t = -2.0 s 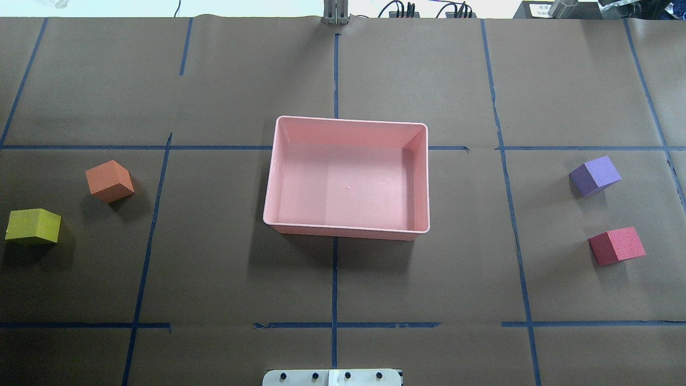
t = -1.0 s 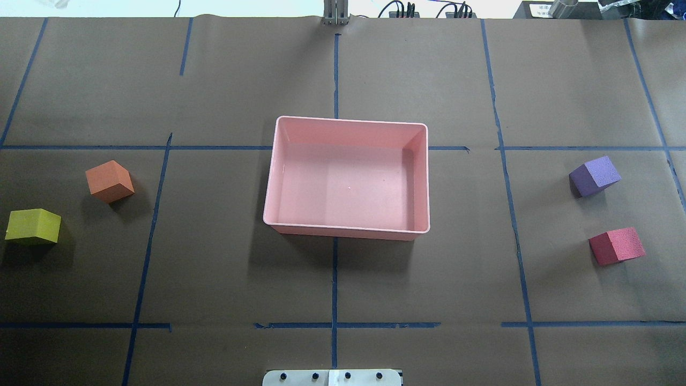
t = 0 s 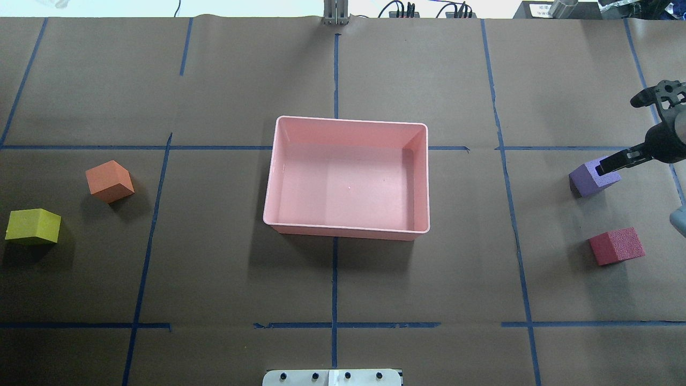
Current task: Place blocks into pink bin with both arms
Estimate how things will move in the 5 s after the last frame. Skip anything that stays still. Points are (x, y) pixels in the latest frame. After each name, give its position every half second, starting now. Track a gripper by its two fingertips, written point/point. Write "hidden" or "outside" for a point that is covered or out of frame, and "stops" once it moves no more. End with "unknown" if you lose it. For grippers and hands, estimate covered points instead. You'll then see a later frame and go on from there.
purple block: (595, 176) (595, 176) (593, 177) (566, 161) (517, 129) (435, 130) (356, 164) (365, 193) (370, 205) stops
robot's left gripper: outside outside outside outside outside outside outside outside outside outside (3, 150)/(42, 156)
robot's right gripper: (599, 172)/(633, 161) (584, 183)/(617, 172) (572, 189)/(603, 177) (555, 171)/(577, 164) (504, 134)/(528, 131) (412, 125)/(440, 128) (339, 158)/(370, 164) (332, 159)/(378, 168) (385, 126)/(432, 130) (517, 96)/(561, 87) (665, 106)/outside

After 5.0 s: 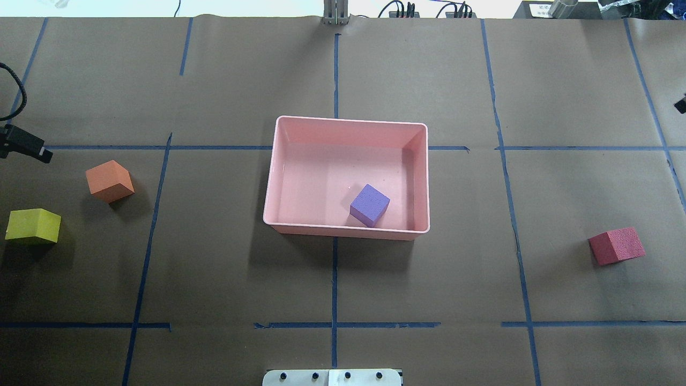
orange block: (109, 181) (109, 181) (109, 181) (109, 181) (109, 181) (109, 181) (129, 158) (163, 130) (249, 122) (323, 157) (344, 182)
robot's left gripper: (5, 151)/(44, 156) (29, 164)/(73, 154) (63, 177)/(106, 165) (80, 180)/(122, 169) (84, 188)/(125, 178) (95, 197)/(131, 189) (112, 186)/(137, 180) (158, 147)/(182, 142) (246, 138)/(272, 134) (296, 158)/(335, 154) (277, 167)/(322, 164)
robot's right gripper: (673, 108)/outside outside outside outside outside outside outside outside outside outside outside

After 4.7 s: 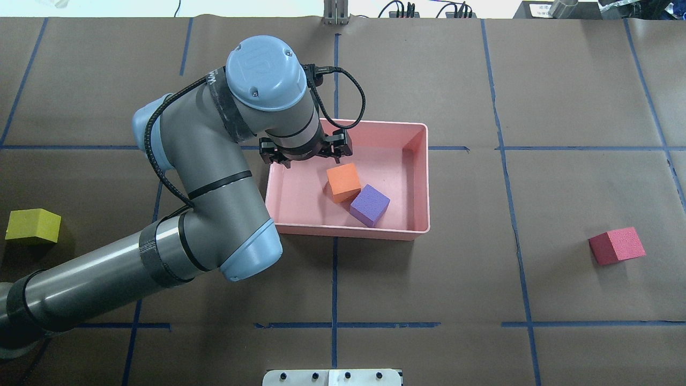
red block: (616, 246) (616, 246) (616, 246) (616, 246) (616, 246) (616, 246) (610, 244) (588, 226) (524, 189) (434, 161) (395, 159)
robot's left gripper: (289, 162)/(334, 158) (274, 168)/(320, 164) (272, 167)/(318, 164) (270, 168)/(316, 165) (269, 169)/(314, 166) (268, 170)/(314, 167) (260, 173)/(305, 172) (212, 156)/(255, 165) (115, 127)/(154, 144) (32, 132)/(70, 152) outside/(31, 182)
robot's right gripper: outside outside (662, 212)/outside (621, 233)/(659, 226) (609, 245)/(646, 237) (600, 251)/(636, 241) (594, 248)/(618, 241) (576, 234)/(600, 228) (508, 187)/(536, 186) (409, 153)/(440, 157) (362, 140)/(405, 147)

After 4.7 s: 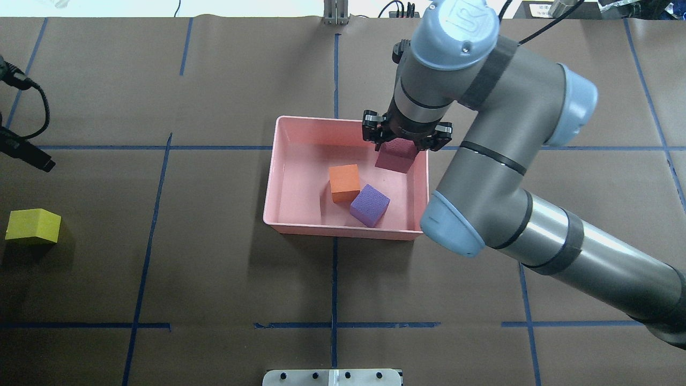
red block: (398, 153) (393, 163) (388, 172) (385, 178) stops
yellow block: (33, 226) (33, 226) (33, 226) (33, 226) (33, 226) (33, 226) (45, 226) (73, 214) (142, 170) (234, 159) (288, 191)
robot's left gripper: (13, 144)/(51, 165) outside/(23, 189) outside/(1, 208) outside/(16, 210) outside/(40, 223) (13, 224)/(54, 223) (33, 225)/(60, 225) (58, 217)/(83, 217) (127, 170)/(154, 169) (220, 156)/(250, 152) (278, 167)/(319, 160)
robot's right gripper: (382, 147)/(415, 152) (365, 136)/(409, 143) (416, 118)/(461, 119) (481, 107)/(525, 103) (502, 109)/(546, 103) (506, 112)/(550, 106) (515, 116)/(559, 109) (593, 122)/(634, 110) outside outside outside

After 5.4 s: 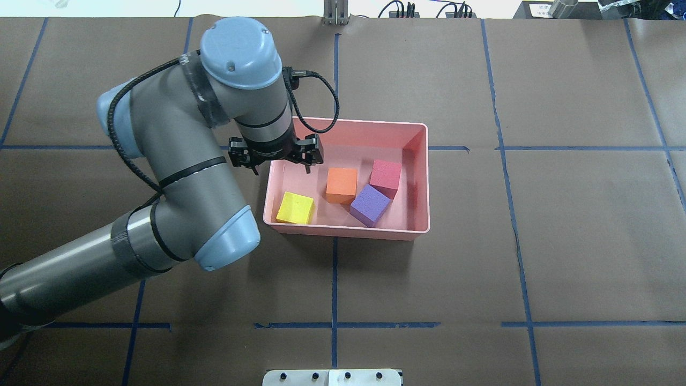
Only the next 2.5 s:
robot's left gripper: (259, 168)/(305, 167) (184, 144)/(229, 153) (34, 95)/(75, 113) outside outside outside

